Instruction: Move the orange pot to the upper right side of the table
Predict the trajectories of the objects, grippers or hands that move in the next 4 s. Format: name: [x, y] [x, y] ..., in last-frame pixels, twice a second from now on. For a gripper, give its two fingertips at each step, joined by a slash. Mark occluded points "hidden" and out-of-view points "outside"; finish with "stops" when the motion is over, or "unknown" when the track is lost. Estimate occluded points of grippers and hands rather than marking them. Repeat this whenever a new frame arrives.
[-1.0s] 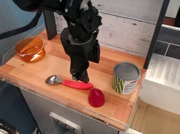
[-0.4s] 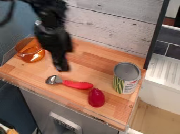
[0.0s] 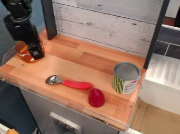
orange translucent pot: [30, 50] [30, 50] [30, 50] [30, 50] [29, 49] [36, 43] [57, 41] [84, 47] [110, 54]
black robot gripper: [38, 59]/[39, 49] [34, 56]/[34, 46] [36, 59]/[34, 49] [38, 59]/[33, 52] [37, 59]/[35, 56] [40, 54]/[38, 50] [57, 53]/[56, 50] [79, 58]/[80, 56] [101, 64]/[105, 62]

